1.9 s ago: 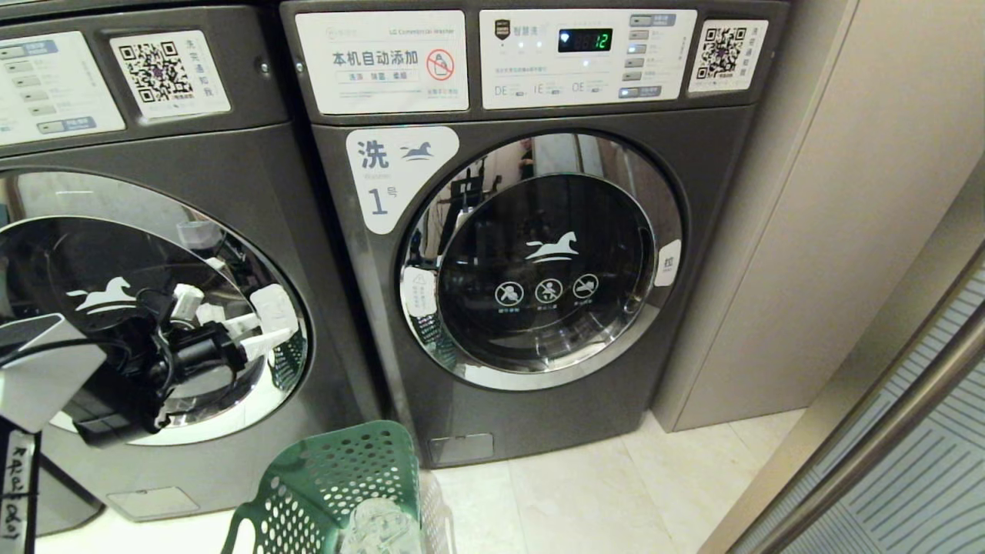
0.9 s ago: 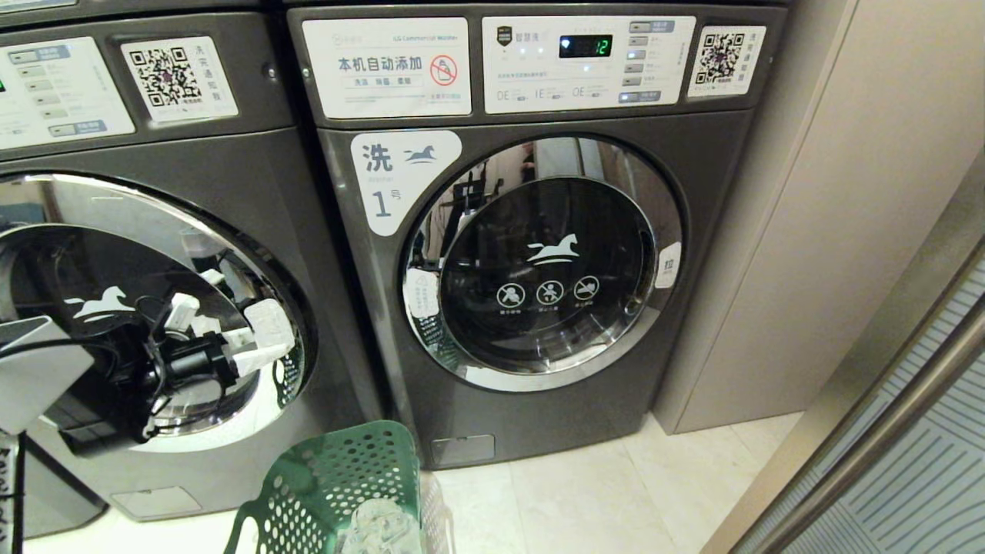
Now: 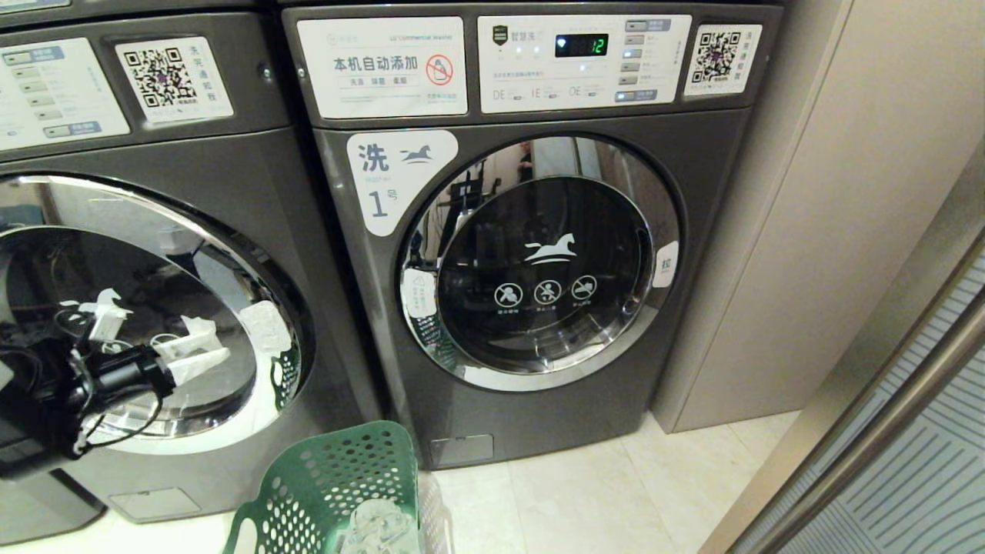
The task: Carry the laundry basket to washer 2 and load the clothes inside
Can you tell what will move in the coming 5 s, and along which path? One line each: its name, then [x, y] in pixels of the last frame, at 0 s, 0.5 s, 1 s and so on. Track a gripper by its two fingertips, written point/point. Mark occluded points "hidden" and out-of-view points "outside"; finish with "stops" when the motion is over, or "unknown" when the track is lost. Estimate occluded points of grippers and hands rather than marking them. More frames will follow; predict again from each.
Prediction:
round glass washer door with chrome rim: [125, 317] [114, 326] [102, 344] [90, 362] [74, 382] [57, 409] [45, 431] [32, 446] [28, 452] stops
robot's left gripper: [197, 325]/[217, 338] [164, 327]/[186, 338] [91, 345]/[130, 349] outside/[49, 328] outside outside outside/[19, 192] [42, 240]/[151, 241] [30, 266]/[78, 264] outside outside

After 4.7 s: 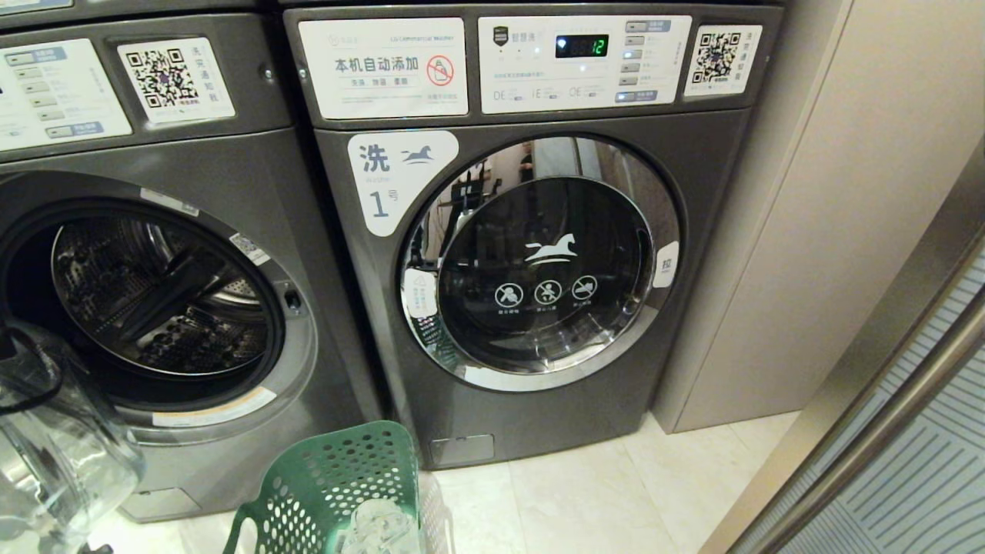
round glass washer door with chrome rim: [26, 454] [21, 459] [16, 464] [10, 469] [4, 476] [2, 480] hidden hidden hidden hidden hidden
robot's left gripper: outside outside outside outside outside outside outside outside outside [46, 542]/[50, 542] outside

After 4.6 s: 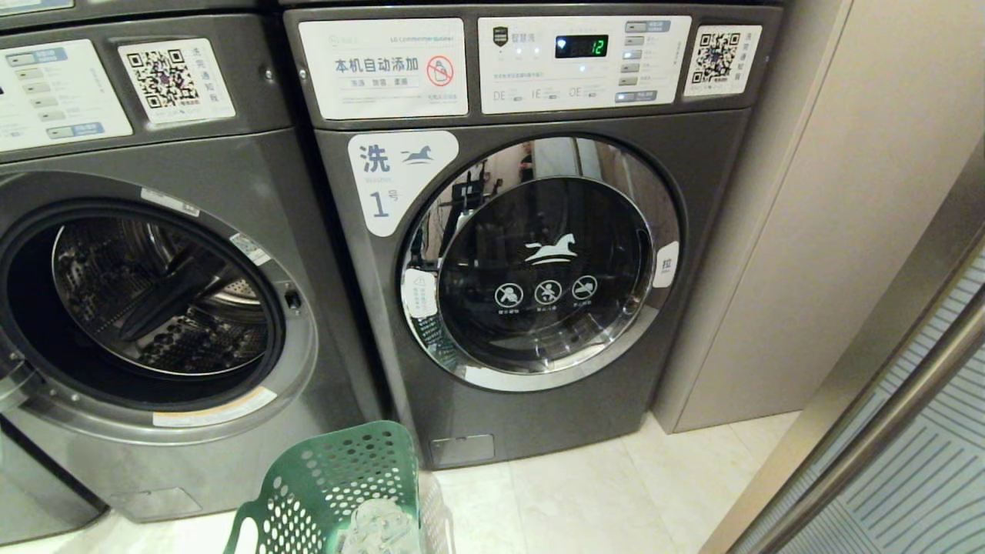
round glass washer door with chrome rim: hidden hidden hidden hidden [9, 388] [12, 388] [16, 390] [23, 391] [35, 389] [48, 388] [67, 387]
gray-green denim shorts: [382, 542] [382, 542] [382, 542] [384, 535] [391, 514] [395, 508] [403, 508] [422, 508] [464, 509] [505, 509] [551, 509]

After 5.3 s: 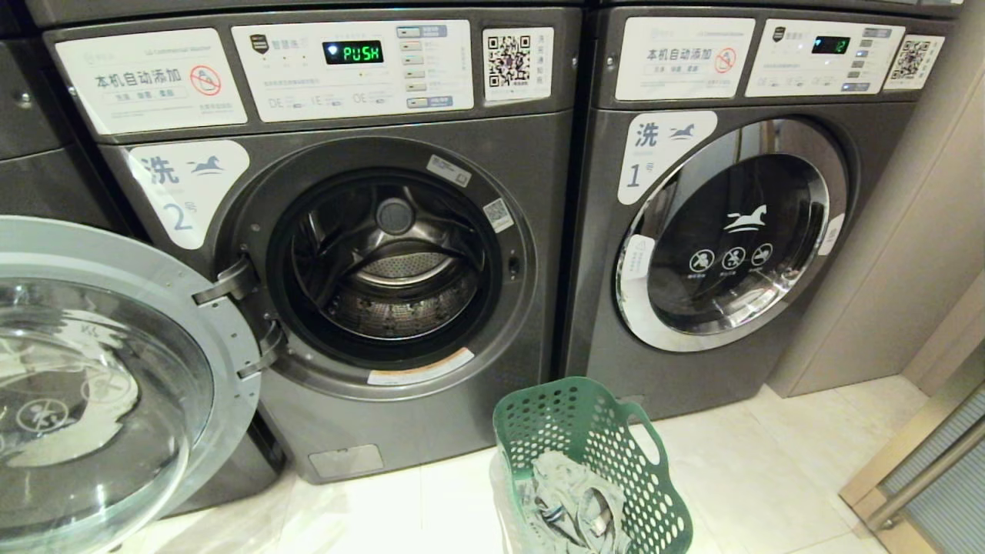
round glass washer door with chrome rim: [80, 386] [112, 388] stops
gray-green denim shorts: [576, 508] [615, 506] stops
robot's right gripper: outside outside outside outside outside outside outside outside outside [951, 442]/[955, 443] [804, 432]/[807, 433]

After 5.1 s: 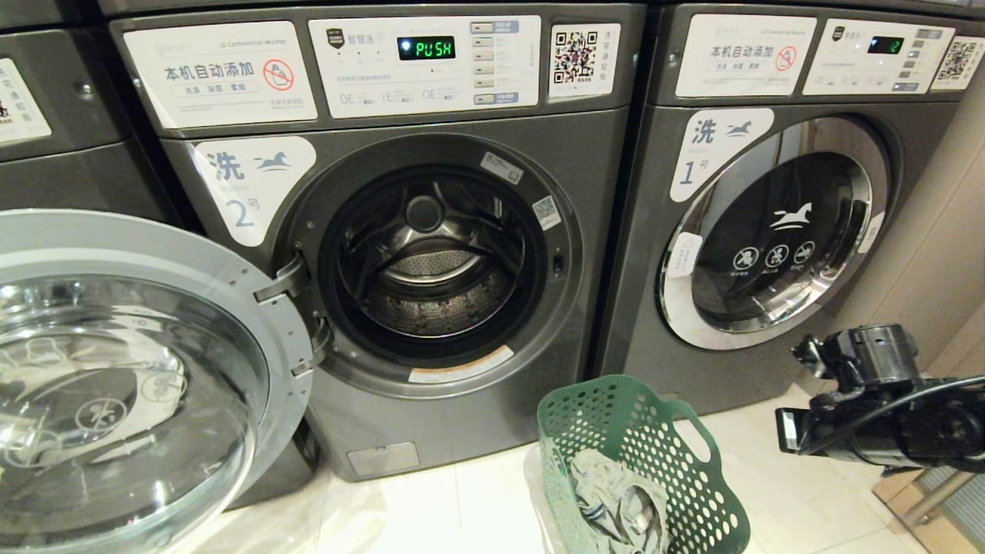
round glass washer door with chrome rim: [117, 388] [117, 388] [117, 388] [117, 388] [117, 388] [117, 388] [107, 382] [95, 376] [80, 372] [64, 372] [50, 377]
gray-green denim shorts: [619, 506] [619, 506] [619, 506] [619, 506] [619, 506] [619, 506] [620, 496] [621, 483] [622, 465] [624, 445] [627, 428]
robot's right gripper: [791, 429]/[794, 429] [723, 437]/[725, 437] [700, 453]/[702, 453] [687, 466]/[689, 466] [700, 461]/[702, 461] [715, 475]/[717, 474] [708, 468]/[710, 468] [699, 473]/[701, 473] [683, 458]/[685, 457] [668, 446]/[671, 446] [665, 440]/[670, 438]

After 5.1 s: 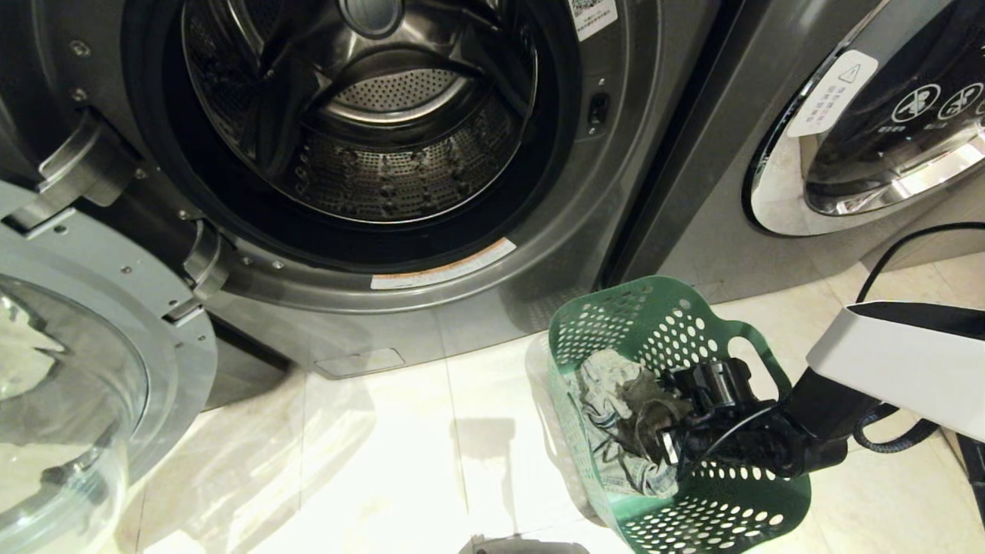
gray-green denim shorts: [628, 423] [629, 421] [630, 420] [630, 420] [630, 420] [629, 420] [626, 419] [624, 416] [640, 398] [662, 371] [686, 343]
robot's right gripper: [660, 436]/[675, 433] [648, 415]/[690, 406] [640, 418]/[690, 408] [643, 420]/[681, 412] [662, 420]/[665, 419] [664, 423]/[668, 422] [658, 412]/[661, 411] [665, 387]/[668, 387] [685, 344]/[689, 343] [719, 276]/[724, 276] [766, 241]/[771, 240]

